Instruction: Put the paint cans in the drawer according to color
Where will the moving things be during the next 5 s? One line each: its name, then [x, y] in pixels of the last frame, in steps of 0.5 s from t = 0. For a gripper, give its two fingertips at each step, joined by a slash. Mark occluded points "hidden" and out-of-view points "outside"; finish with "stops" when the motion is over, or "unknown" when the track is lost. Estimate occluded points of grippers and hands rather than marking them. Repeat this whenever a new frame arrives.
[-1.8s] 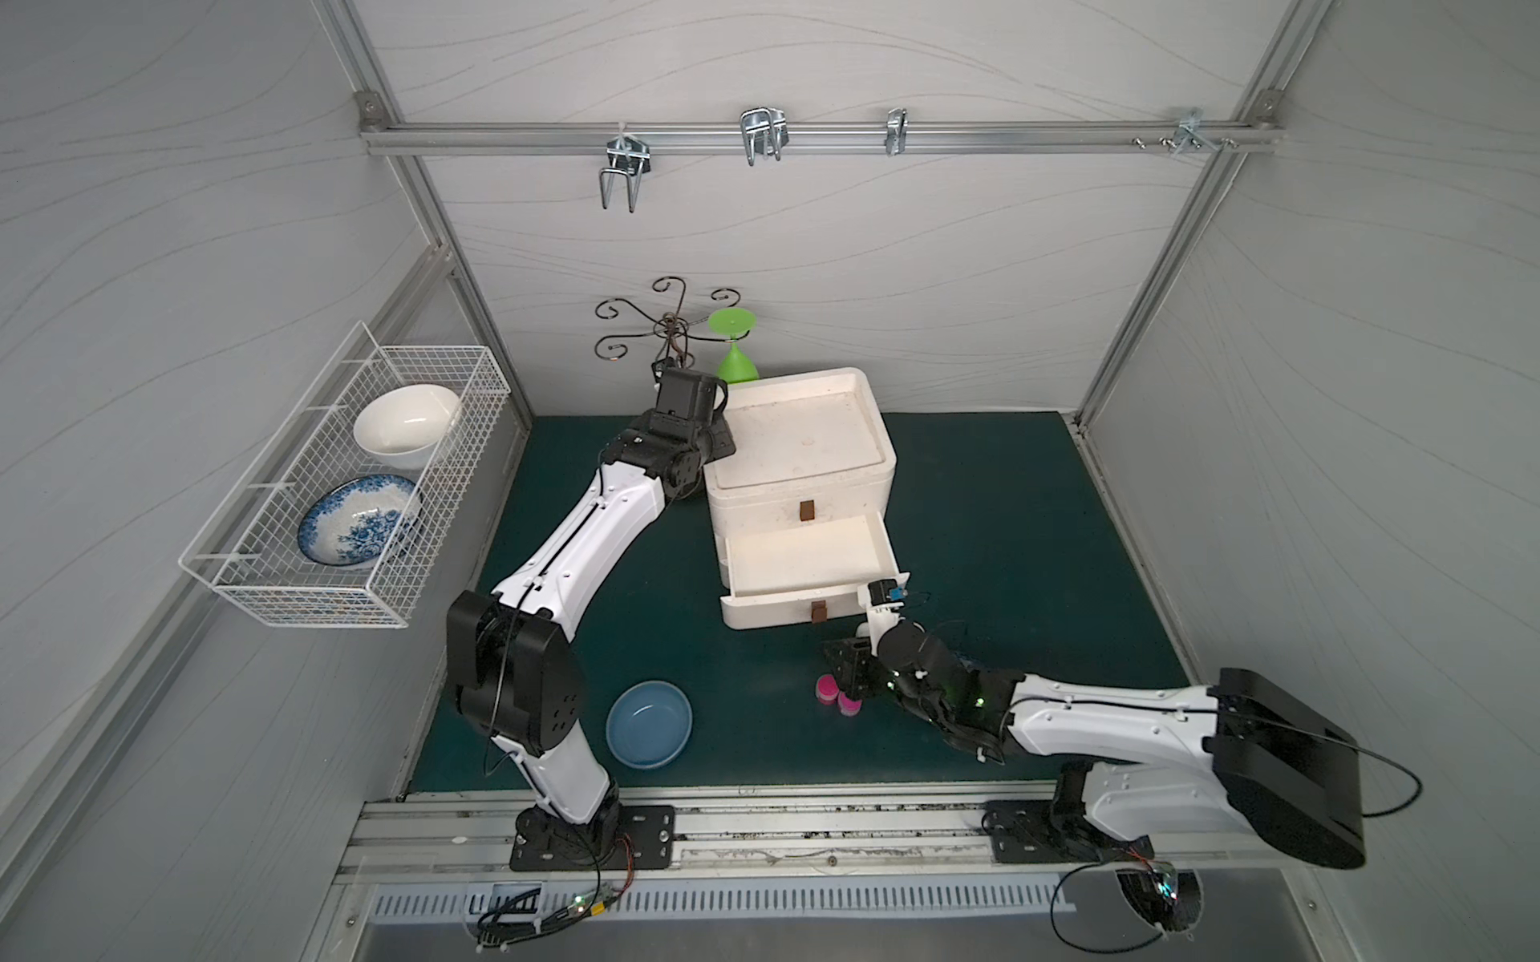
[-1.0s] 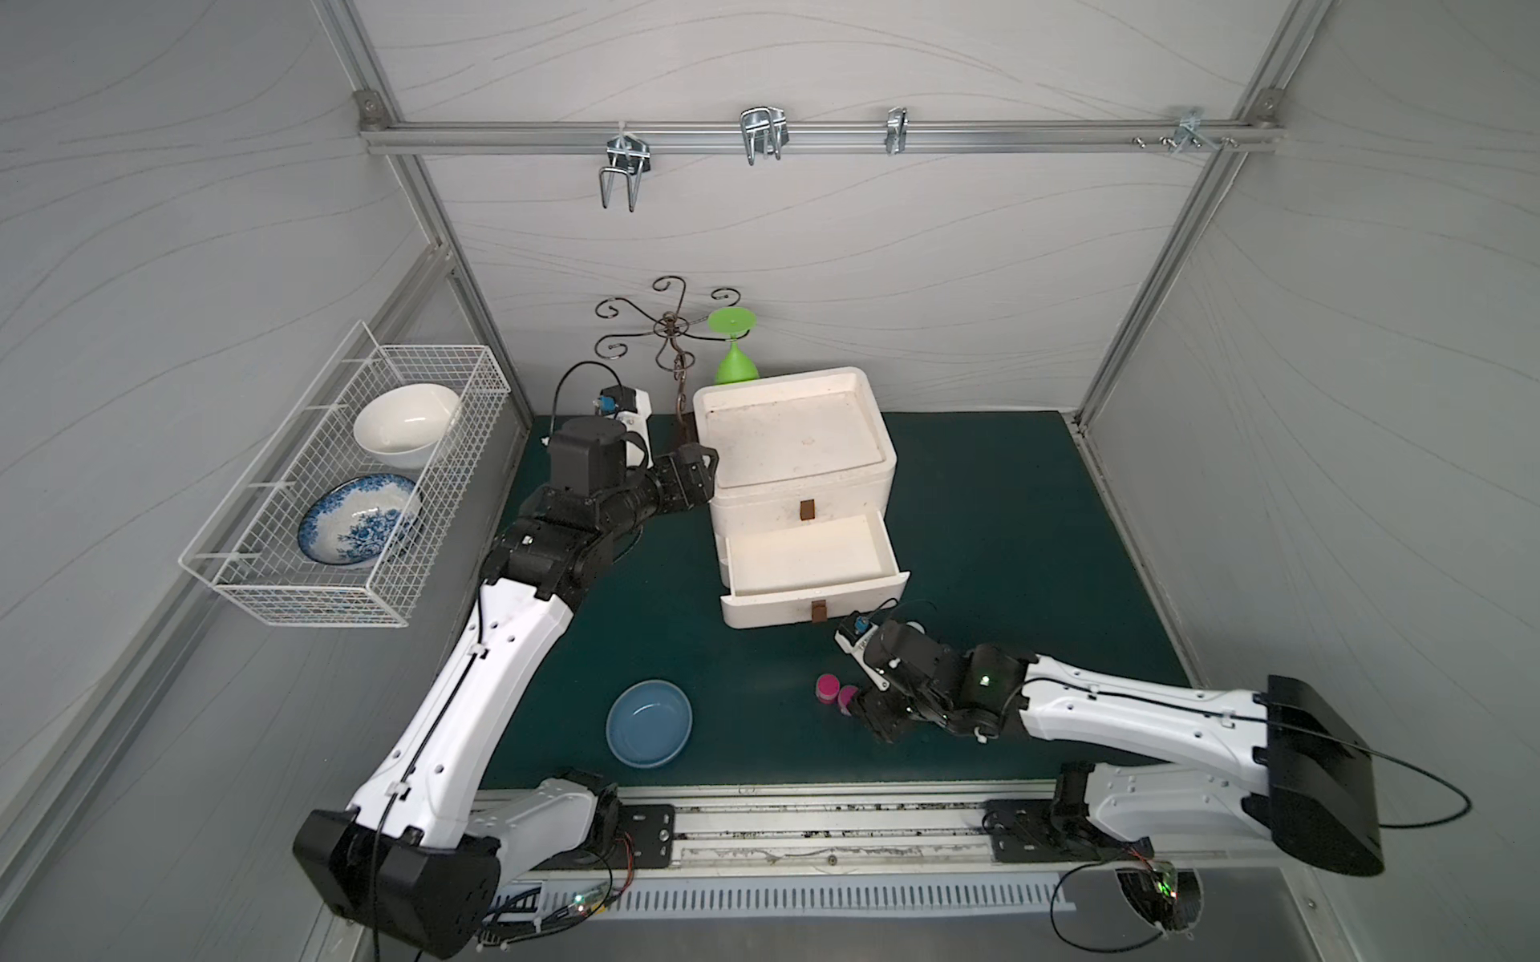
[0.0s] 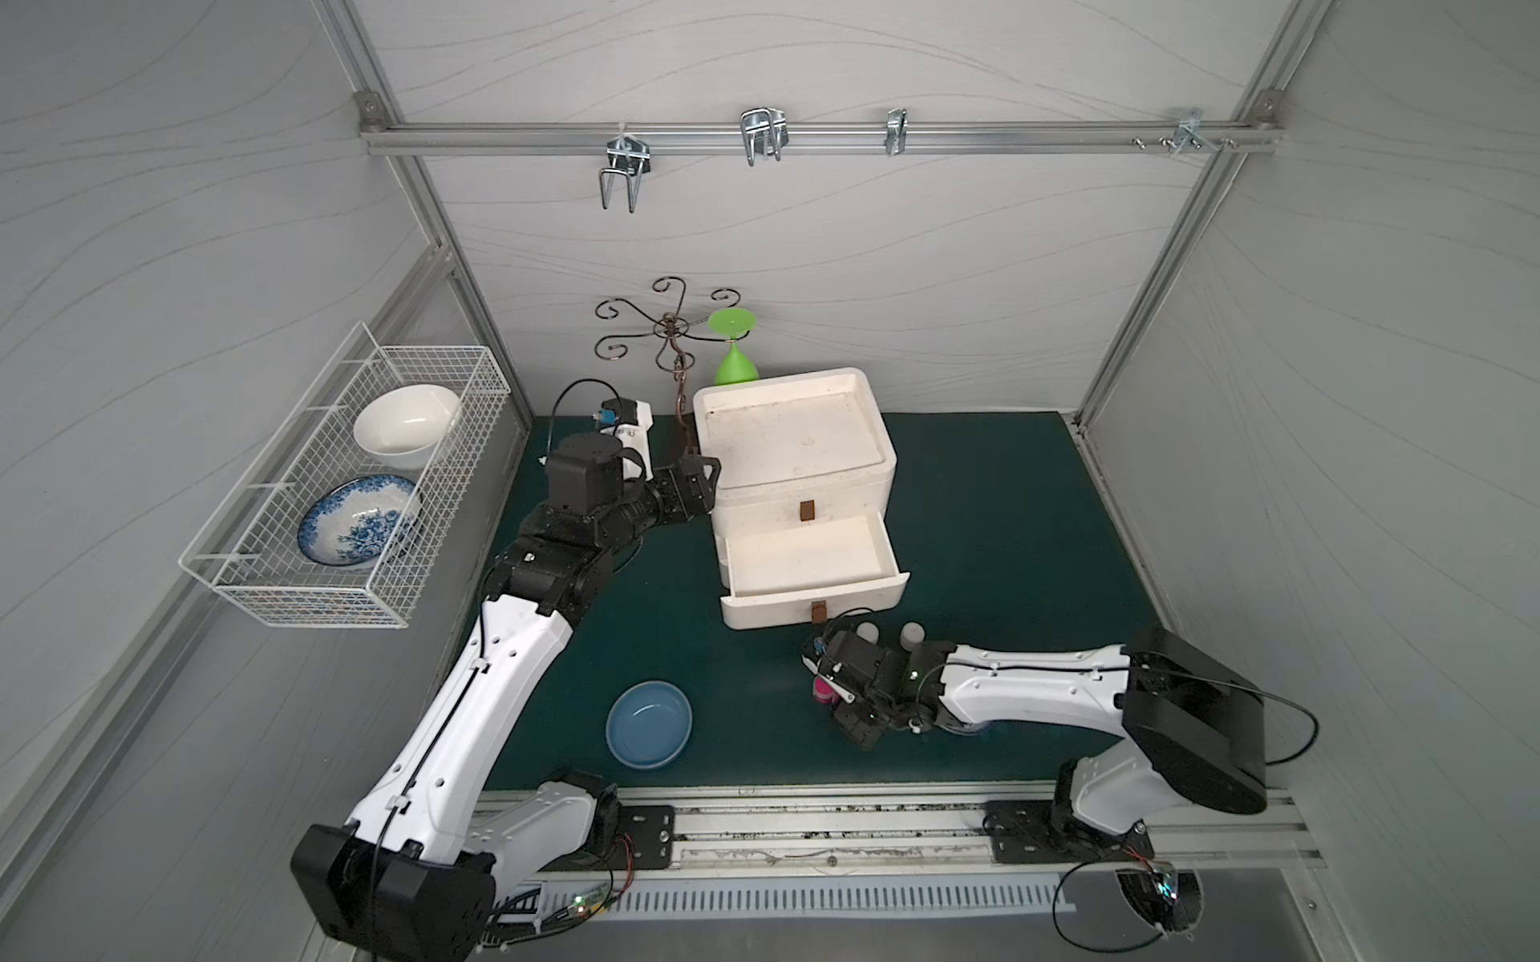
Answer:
pink paint can: hidden [840, 681] [801, 570] hidden hidden [770, 580] stops
robot's left gripper: [667, 472]/[719, 464] [665, 472]/[718, 464] [661, 471]/[714, 462] [656, 471]/[714, 461] [667, 470]/[723, 464] [674, 505]/[730, 500] [659, 557]/[718, 552] stops
robot's right gripper: [842, 717]/[854, 701] [838, 692]/[852, 675] [794, 583]/[811, 569] [767, 575]/[782, 562] [760, 576]/[784, 554] [817, 621]/[848, 590] [823, 712]/[851, 679] [813, 706]/[835, 681] [805, 699]/[819, 682] [825, 563]/[843, 551] [827, 561]/[843, 551]

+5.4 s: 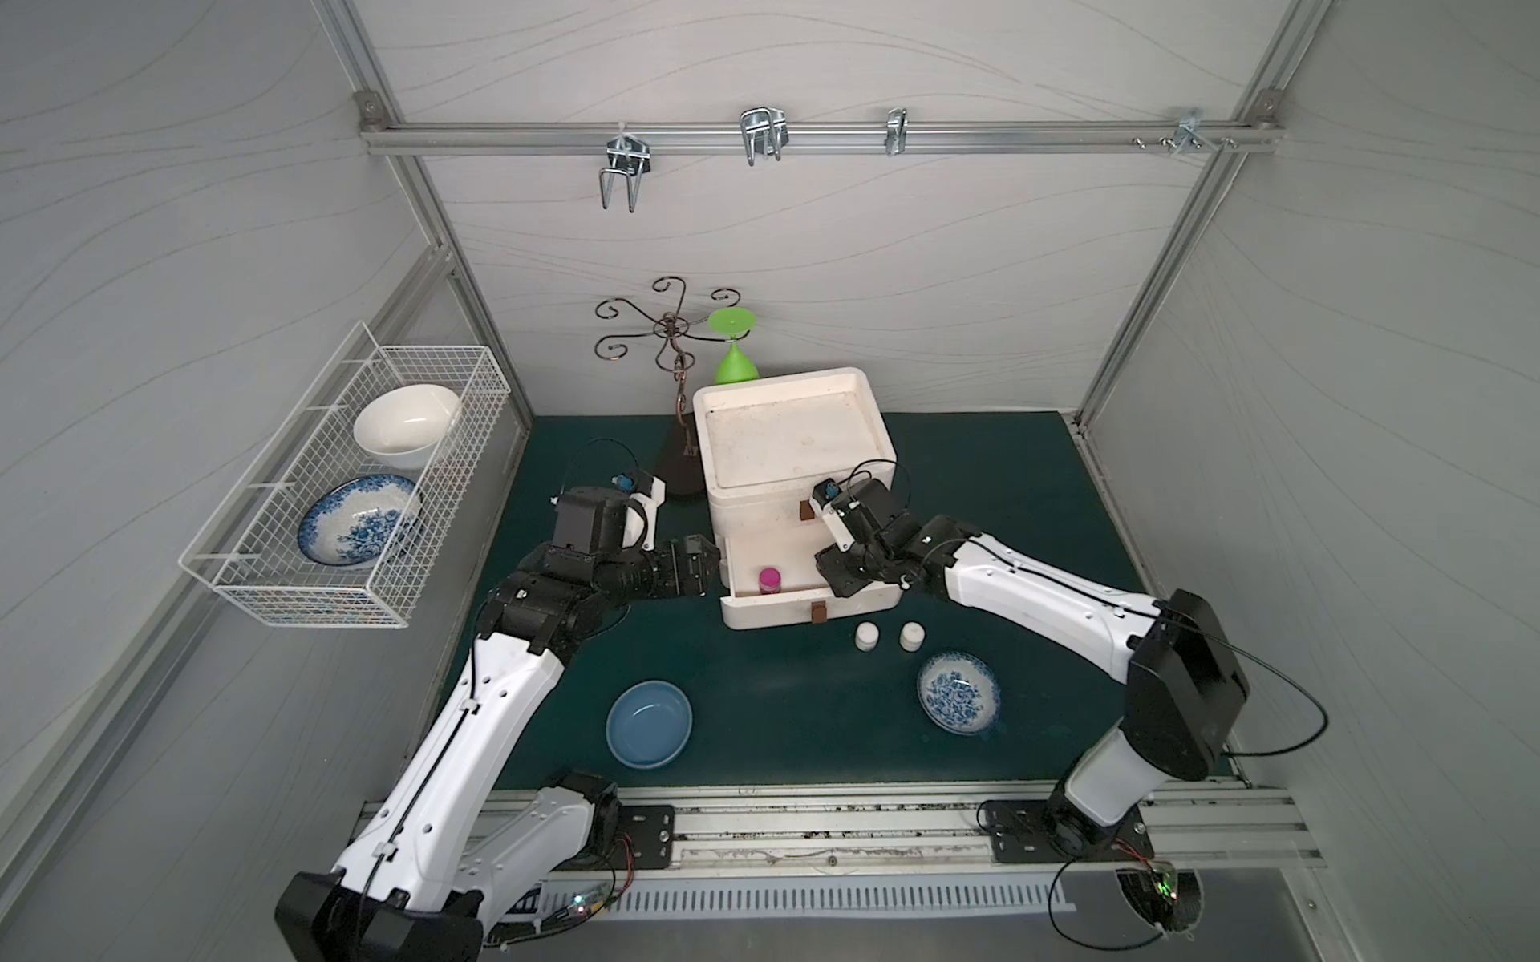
pink paint can: [770, 580] [770, 580] [775, 577] [775, 565] [771, 548] [768, 546] [768, 559] [764, 574] [761, 589] [754, 573] hidden
robot's left gripper: [665, 559]/[721, 555] [688, 618]/[733, 618] [765, 622]/[812, 627] [788, 606]/[837, 616] [787, 574]/[847, 578] [789, 570]/[850, 578] [758, 560]/[811, 570] [696, 613]/[750, 621] [724, 647]/[782, 662] [766, 610]/[828, 627] [768, 584]/[828, 593]
robot's right gripper: [821, 566]/[850, 548] [889, 450]/[929, 440] [860, 427]/[887, 423] [865, 412]/[876, 411] [876, 406]/[887, 405] [880, 412]/[892, 412] [859, 441]/[869, 440] [857, 443]/[867, 442] [880, 433]/[892, 436] stops

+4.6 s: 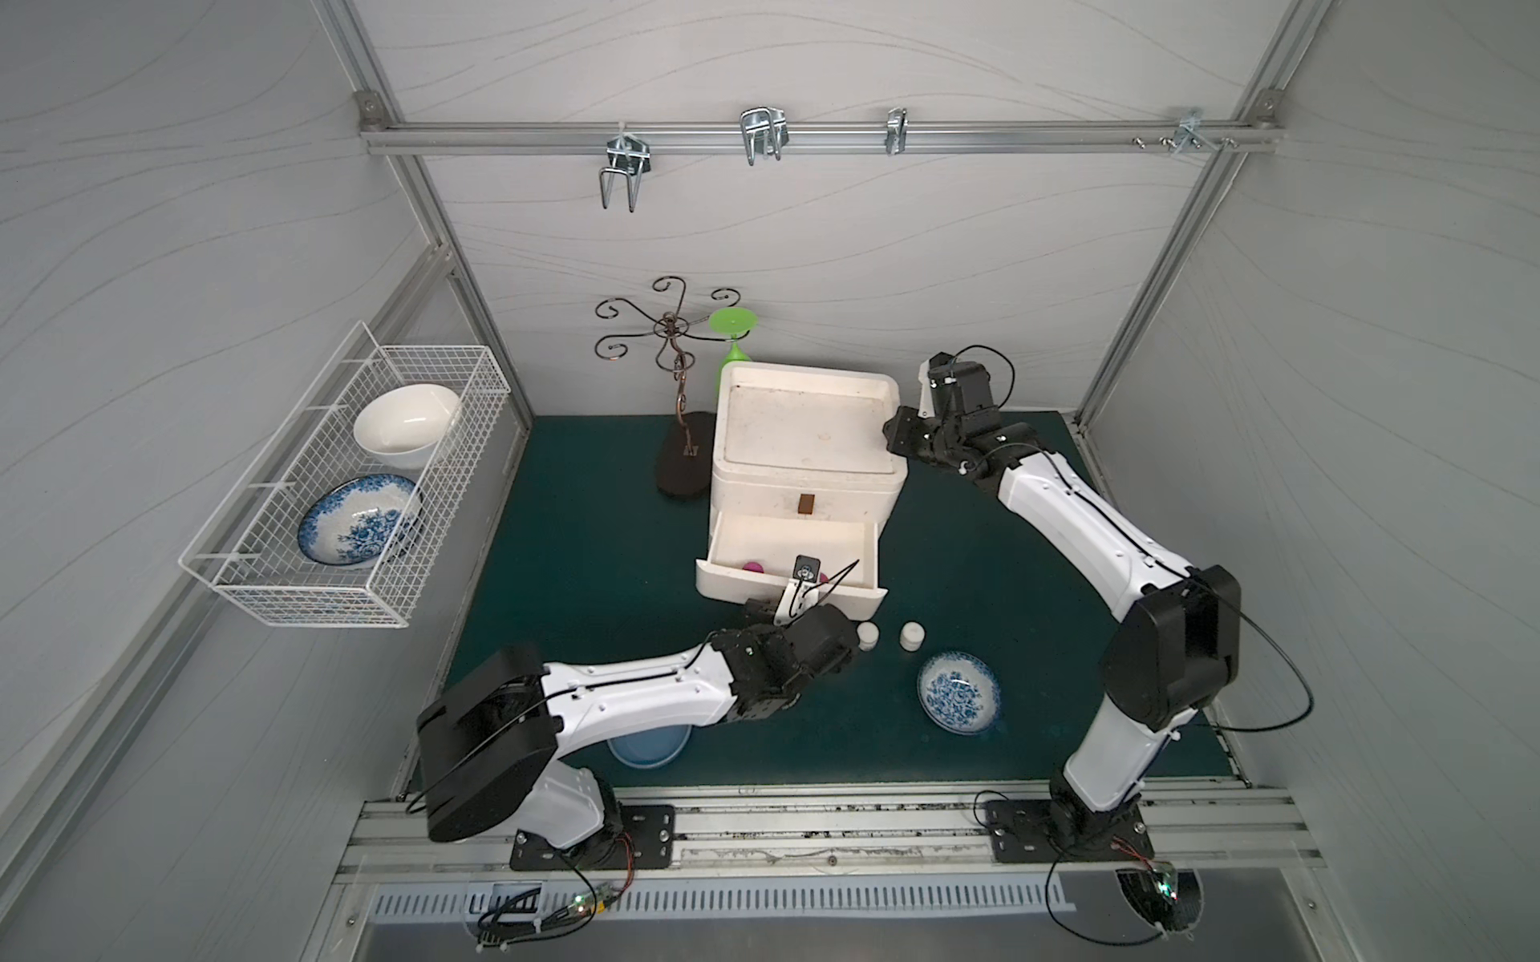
white drawer cabinet: [804, 471] [802, 471] [799, 473] [795, 476] [788, 476] [783, 476] [780, 478] stops
robot's left gripper: [769, 602]/[831, 618] [762, 585]/[818, 592] [760, 596]/[790, 604] [790, 606]/[791, 606] [812, 568]/[813, 568] [795, 562]/[808, 563] [788, 610]/[810, 612] [786, 580]/[821, 579] [783, 550]/[822, 549] [763, 564]/[808, 568] [755, 559]/[802, 563]
robot's right gripper: [883, 429]/[894, 432] [884, 425]/[895, 428] [879, 424]/[891, 428] [868, 424]/[879, 427] [859, 430]/[871, 432] [850, 434]/[861, 436] stops

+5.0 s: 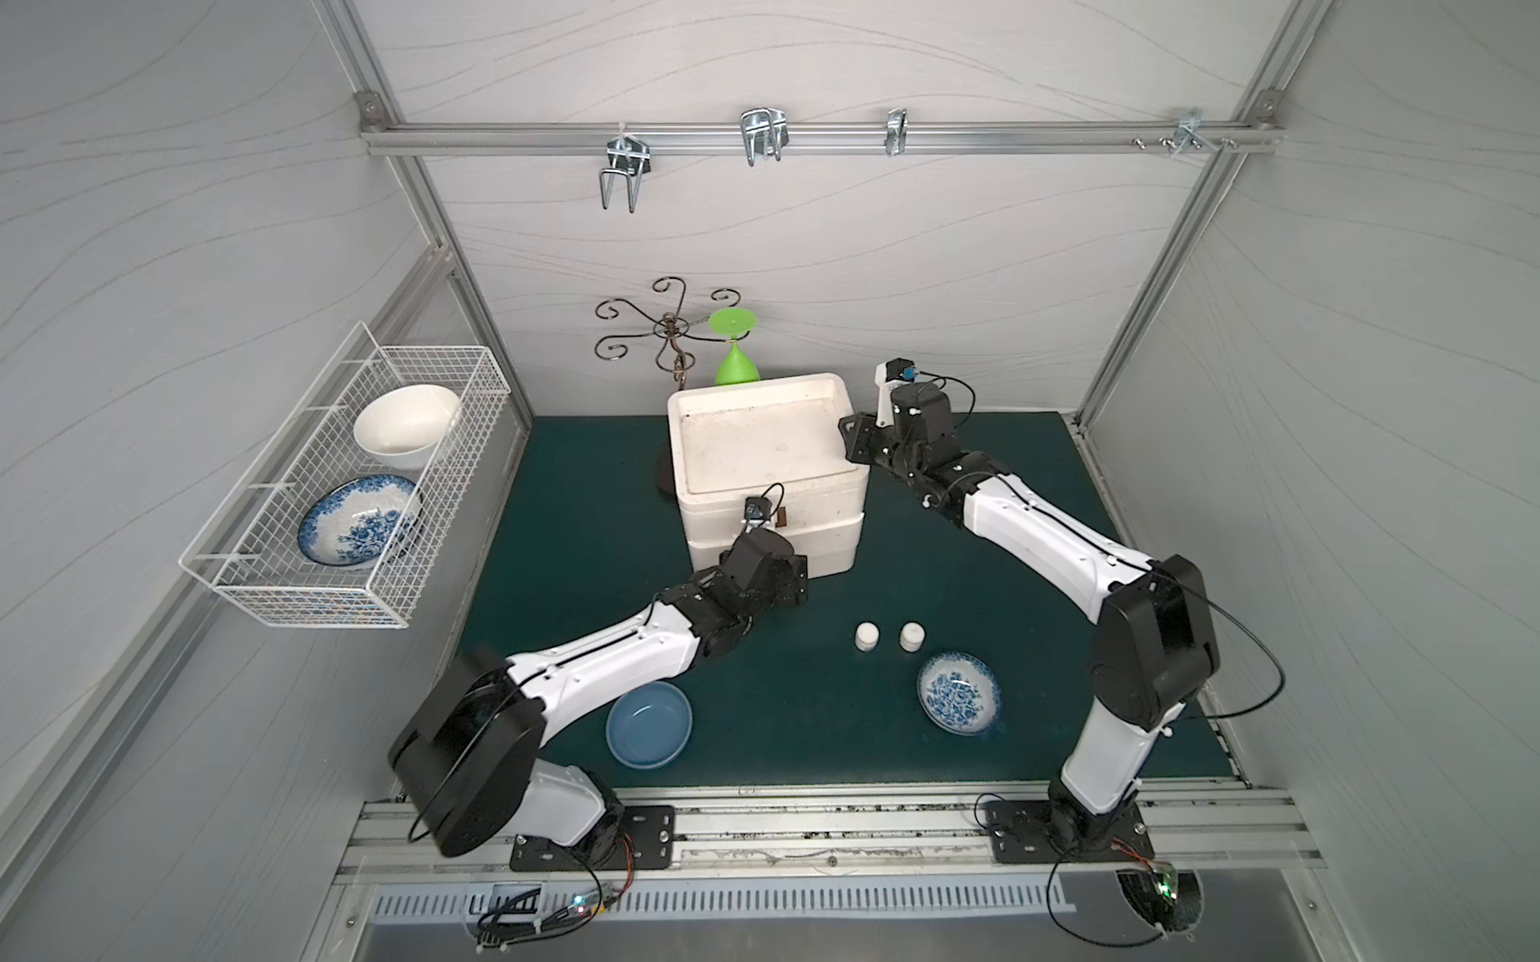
white drawer cabinet: [770, 476] [758, 488] [758, 493] [762, 500] [770, 508] stops
white drawer with brown handle: [777, 548] [775, 563] [772, 570] [777, 577] [778, 586] [777, 583] [780, 592] [782, 592] [786, 586] stops
white drawer with brown handle: [777, 572] [775, 587] [775, 592] [777, 600] stops
robot's left gripper: [754, 557]/[802, 560] [749, 595]/[794, 592] [723, 591]/[772, 588] [723, 599]/[770, 598] [719, 627]/[771, 632] [720, 593]/[769, 593] [745, 639]/[789, 644] [759, 617]/[801, 624] [778, 611]/[779, 612] [780, 624]/[781, 624] [769, 645]/[780, 647]
robot's right gripper: [838, 429]/[850, 431] [825, 438]/[836, 439] [820, 443]/[836, 441] [820, 433]/[830, 430] [836, 449]/[846, 447] [841, 447]/[852, 446] [842, 453]/[852, 452] [851, 453]/[862, 453] [862, 450]/[873, 450] [870, 446]/[881, 446] [861, 436]/[872, 436]

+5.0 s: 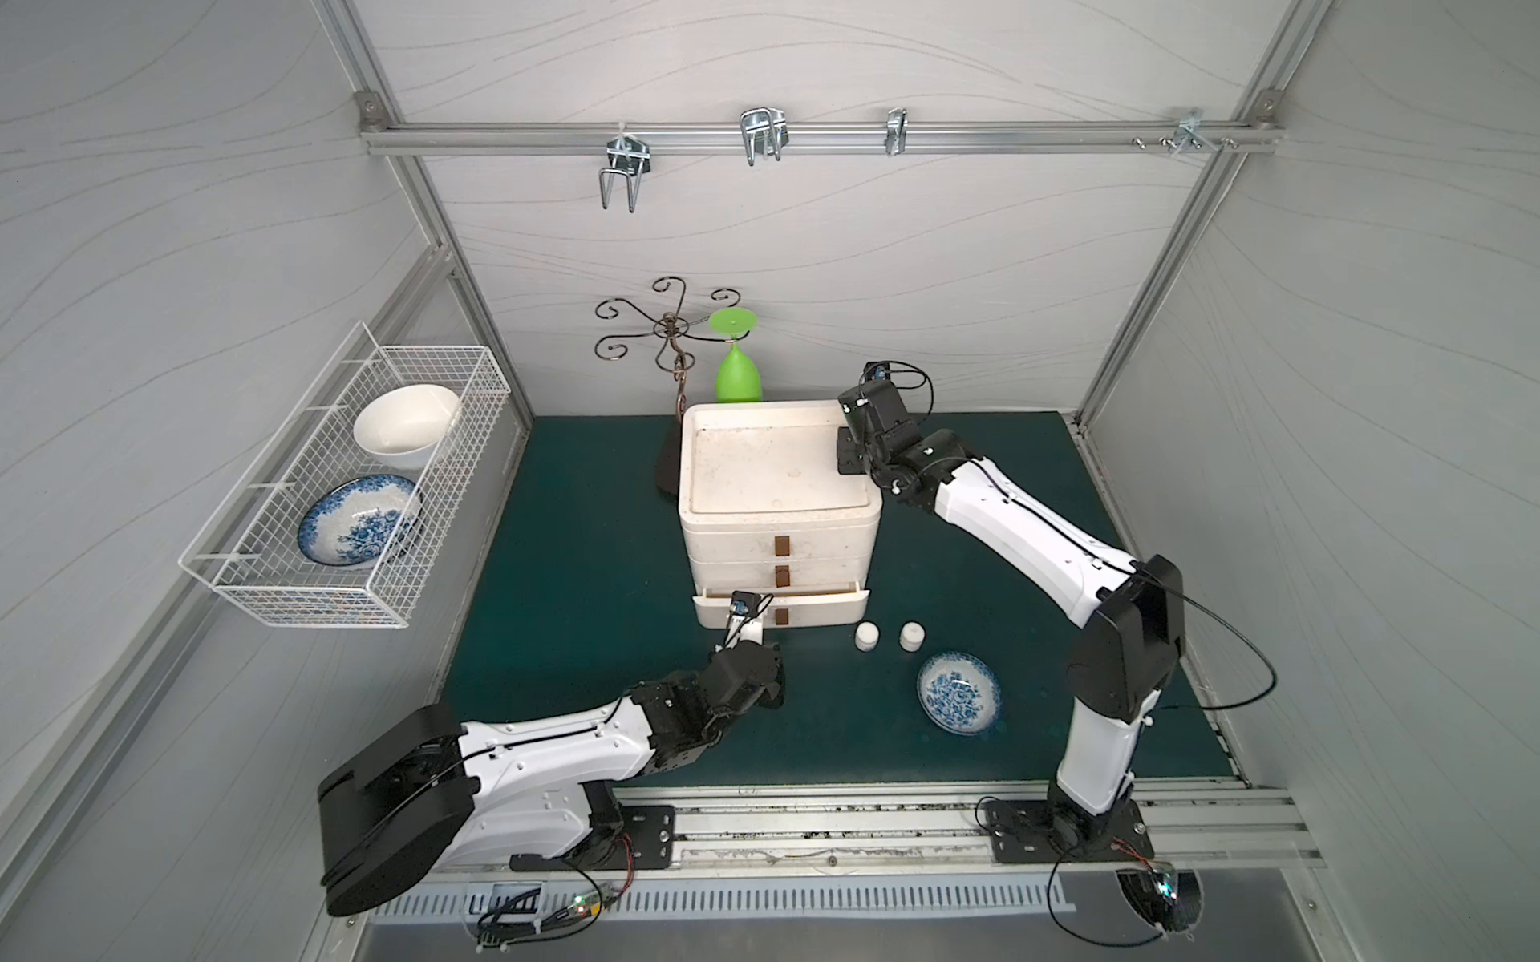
white drawer cabinet: [780, 505] [780, 503] [784, 496] [798, 488] [812, 484] [818, 479] [825, 479] stops
white drawer with brown handle: [782, 575] [780, 572] [784, 568] [795, 554] [810, 540] [816, 527] stops
white drawer with brown handle: [782, 608] [780, 604] [782, 597] [791, 588] [803, 587] [811, 589] stops
robot's left gripper: [772, 645]/[778, 646] [772, 625]/[797, 627] [783, 608]/[790, 609] [803, 603]/[805, 604] [801, 618]/[803, 619] [811, 631]/[813, 631] [800, 621]/[826, 626] [804, 635]/[842, 645] [838, 655]/[885, 662] [847, 657]/[880, 661] [861, 644]/[881, 646]
robot's right gripper: [861, 437]/[872, 437] [861, 437]/[872, 437] [867, 436]/[878, 436] [897, 423]/[908, 423] [900, 415]/[911, 415] [904, 404]/[914, 405] [909, 413]/[935, 415] [915, 530]/[981, 518] [940, 648]/[998, 622] stops

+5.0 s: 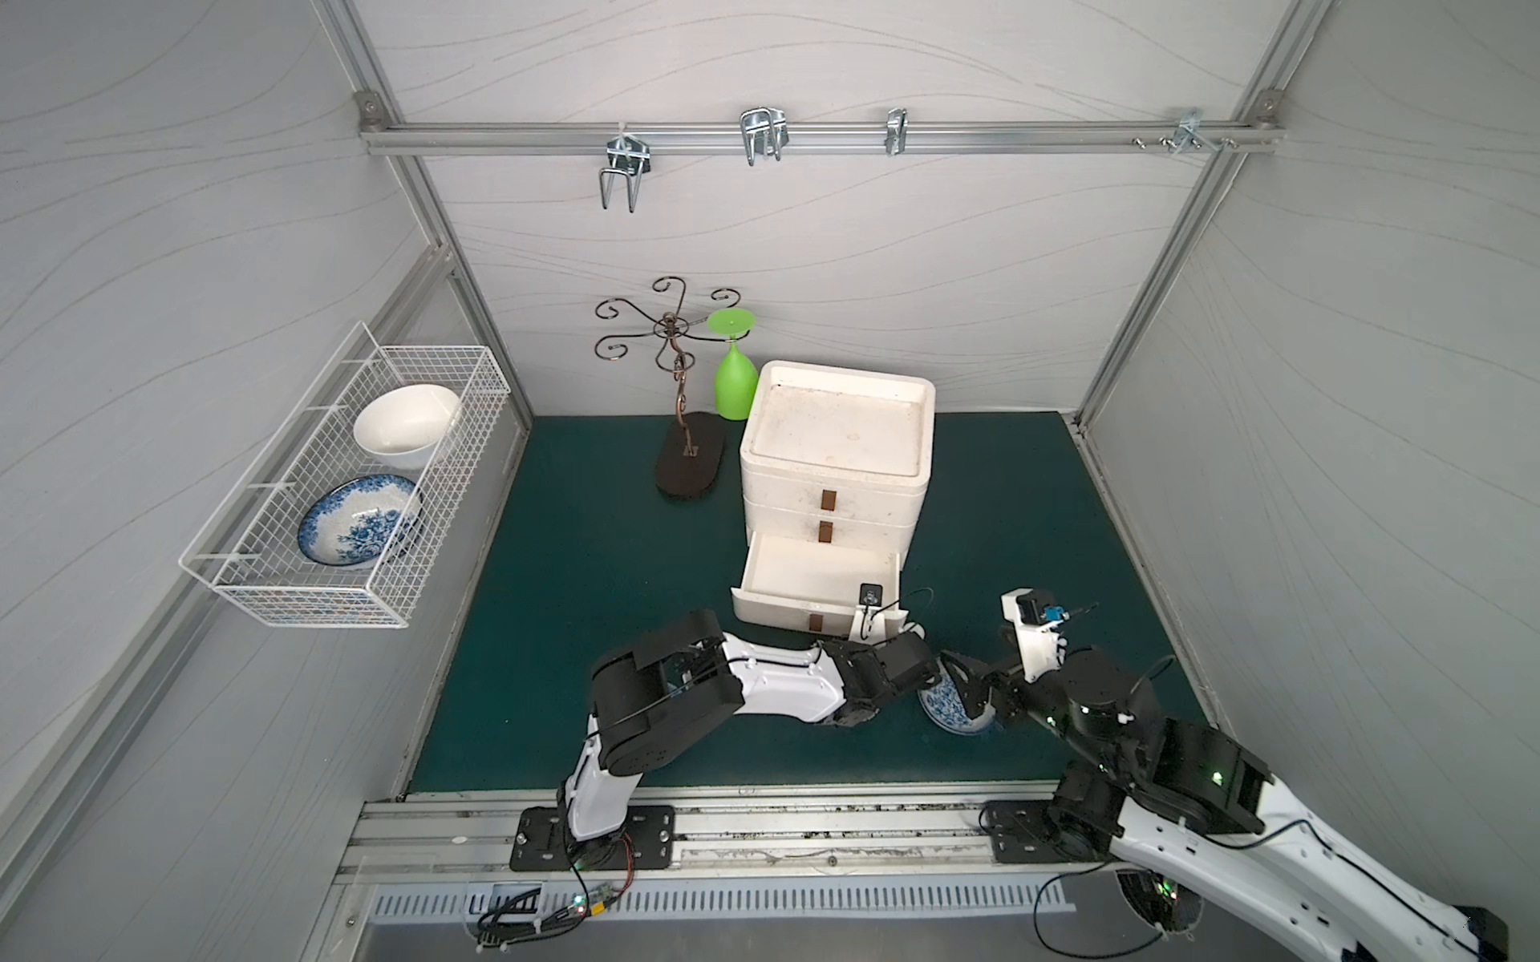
robot's left gripper: [861, 644]/[881, 646] [858, 609]/[880, 613] [780, 565]/[801, 566] [773, 563]/[806, 566] [733, 564]/[793, 567] [661, 628]/[716, 637] [650, 638]/[707, 644] [640, 643]/[698, 649] [620, 647]/[678, 654] [615, 650]/[674, 656] [674, 635]/[732, 634]
robot's right gripper: [942, 654]/[998, 630] [942, 655]/[998, 631] [931, 657]/[987, 633] [897, 636]/[954, 609] [907, 627]/[940, 581] [909, 646]/[924, 618] [905, 641]/[914, 621] [910, 624]/[918, 609] [877, 582]/[885, 563] [850, 592]/[858, 572] [840, 550]/[869, 494]

